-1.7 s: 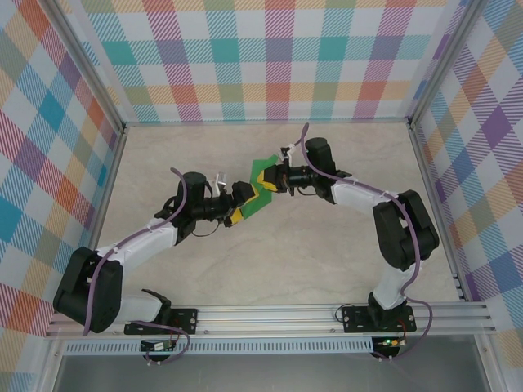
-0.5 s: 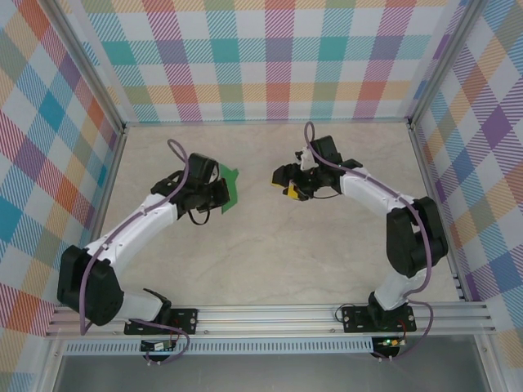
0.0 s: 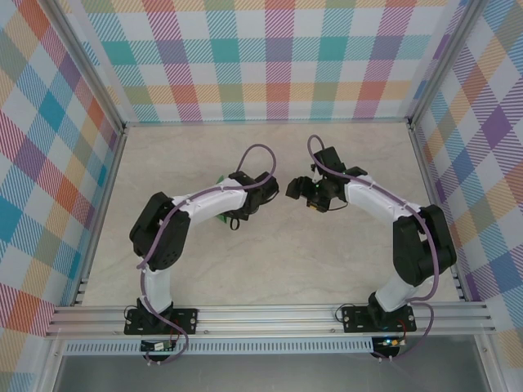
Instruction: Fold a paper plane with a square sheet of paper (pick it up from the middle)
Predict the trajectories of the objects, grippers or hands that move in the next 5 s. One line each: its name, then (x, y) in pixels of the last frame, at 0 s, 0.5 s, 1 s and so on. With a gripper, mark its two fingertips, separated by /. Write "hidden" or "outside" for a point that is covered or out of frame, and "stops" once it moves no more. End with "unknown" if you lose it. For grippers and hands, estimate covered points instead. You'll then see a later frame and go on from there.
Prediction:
green paper sheet: (229, 201) (235, 203) (237, 203) (238, 204) (246, 216) (248, 215) stops
robot's left gripper: (221, 206)/(225, 208) (223, 201)/(252, 199) (186, 223)/(212, 209) (184, 228)/(208, 210) (192, 228)/(215, 211) (210, 231)/(227, 216) (223, 231)/(234, 219) (234, 229)/(241, 223) (241, 227)/(244, 224) (246, 222)/(247, 221) (241, 224)/(243, 222)
robot's right gripper: (289, 195)/(306, 204) (283, 201)/(299, 207) (236, 211)/(249, 212) (234, 215)/(247, 214) (250, 232)/(262, 228) (243, 217)/(253, 216) (250, 217)/(260, 217) (253, 221)/(259, 221) (255, 216)/(260, 216) (254, 223)/(255, 223) (257, 224)/(259, 224)

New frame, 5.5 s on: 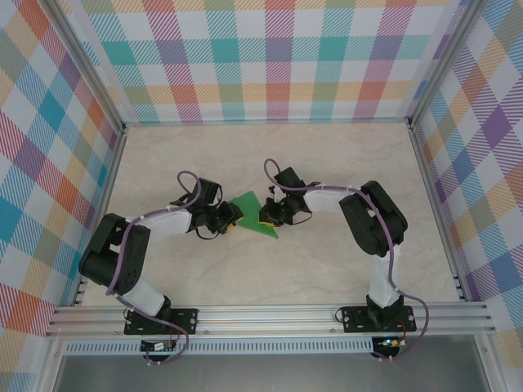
robot's left gripper: (236, 224)/(242, 218) (235, 228)/(243, 221) (239, 227)/(246, 220) (244, 225)/(249, 219) (250, 218)/(252, 216) (254, 215)/(254, 215) (253, 217)/(253, 217) (252, 218)/(253, 217) (241, 212)/(246, 206) (227, 218)/(233, 210) (238, 221)/(242, 215)
robot's right gripper: (260, 221)/(263, 222) (261, 219)/(264, 221) (263, 217)/(266, 220) (264, 217)/(267, 220) (262, 215)/(267, 219) (265, 215)/(277, 214) (257, 230)/(265, 220) (256, 225)/(260, 218) (257, 223)/(258, 221) (258, 227)/(259, 227) (256, 228)/(256, 228)

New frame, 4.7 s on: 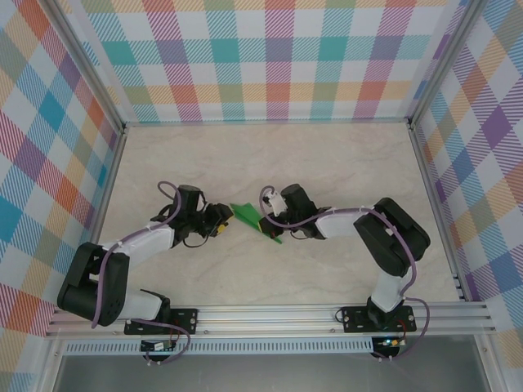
robot's left gripper: (228, 223)/(233, 216) (242, 222)/(246, 217) (247, 225)/(250, 221) (250, 222)/(253, 219) (251, 223)/(253, 221) (252, 222)/(254, 219) (252, 221)/(254, 219) (255, 226)/(258, 224) stops
robot's right gripper: (259, 225)/(259, 225) (256, 230)/(256, 230) (256, 231)/(256, 231) (256, 233)/(257, 233) (256, 234)/(260, 234) (261, 237)/(265, 236) (264, 236)/(265, 236) (264, 236)/(265, 236) (263, 237)/(265, 237) (263, 238)/(267, 238) (267, 240)/(268, 241)

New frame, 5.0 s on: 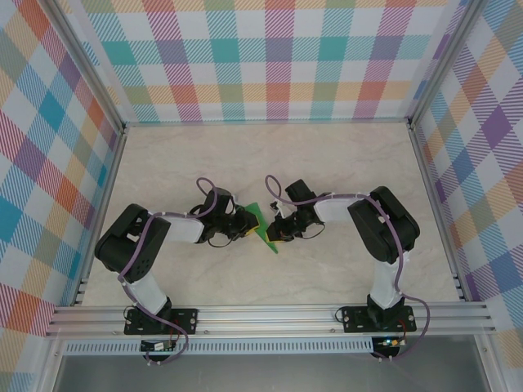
robot's right gripper: (267, 240)/(268, 241) (267, 241)/(269, 241) (268, 240)/(271, 241) (271, 244)/(273, 244) (270, 244)/(273, 245) (269, 236)/(272, 236) (266, 243)/(268, 243) (266, 245)/(268, 245) (265, 246)/(267, 246) (267, 249)/(268, 249) (273, 258)/(274, 258)

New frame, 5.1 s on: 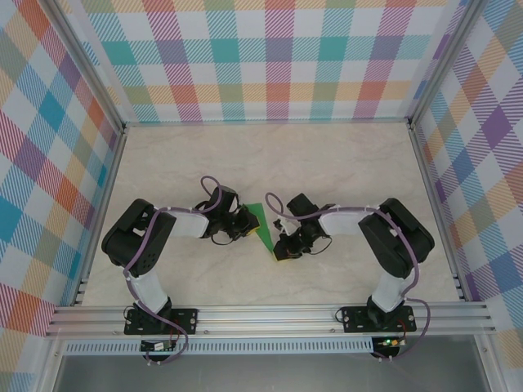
robot's left gripper: (258, 227)/(259, 226) (258, 227)/(260, 226) (258, 226)/(261, 224) (258, 220)/(261, 219) (256, 224)/(259, 223) (257, 221)/(260, 221) (252, 213)/(255, 212) (251, 211)/(253, 211) (233, 195)/(236, 194) (253, 217)/(254, 217) (260, 226)/(260, 226)
robot's right gripper: (275, 260)/(276, 260) (266, 239)/(268, 239) (265, 241)/(266, 241) (267, 242)/(268, 242) (268, 243)/(270, 243) (269, 244)/(270, 243) (269, 243)/(270, 243) (270, 243)/(270, 243) (269, 242)/(270, 242) (265, 237)/(265, 237) (265, 237)/(266, 237)

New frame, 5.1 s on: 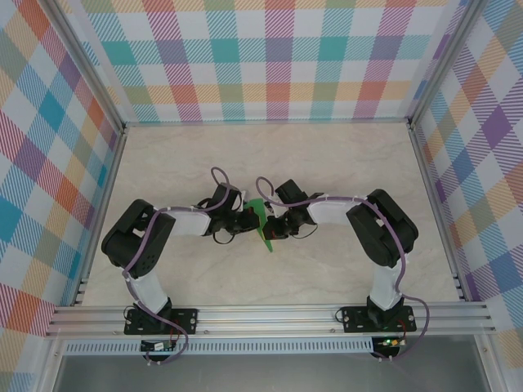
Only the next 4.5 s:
robot's left gripper: (260, 224)/(260, 224) (255, 217)/(255, 217) (246, 206)/(247, 206) (231, 197)/(235, 195) (202, 189)/(221, 180) (231, 206)/(255, 200) (248, 215)/(257, 213) (249, 214)/(249, 214) (264, 201)/(264, 201) (253, 210)/(253, 210)
robot's right gripper: (265, 237)/(266, 237) (266, 237)/(266, 237) (266, 232)/(266, 232) (266, 233)/(267, 233) (264, 218)/(277, 218) (283, 211)/(306, 214) (287, 211)/(310, 215) (288, 211)/(311, 216) (292, 201)/(313, 208) (286, 203)/(305, 209)

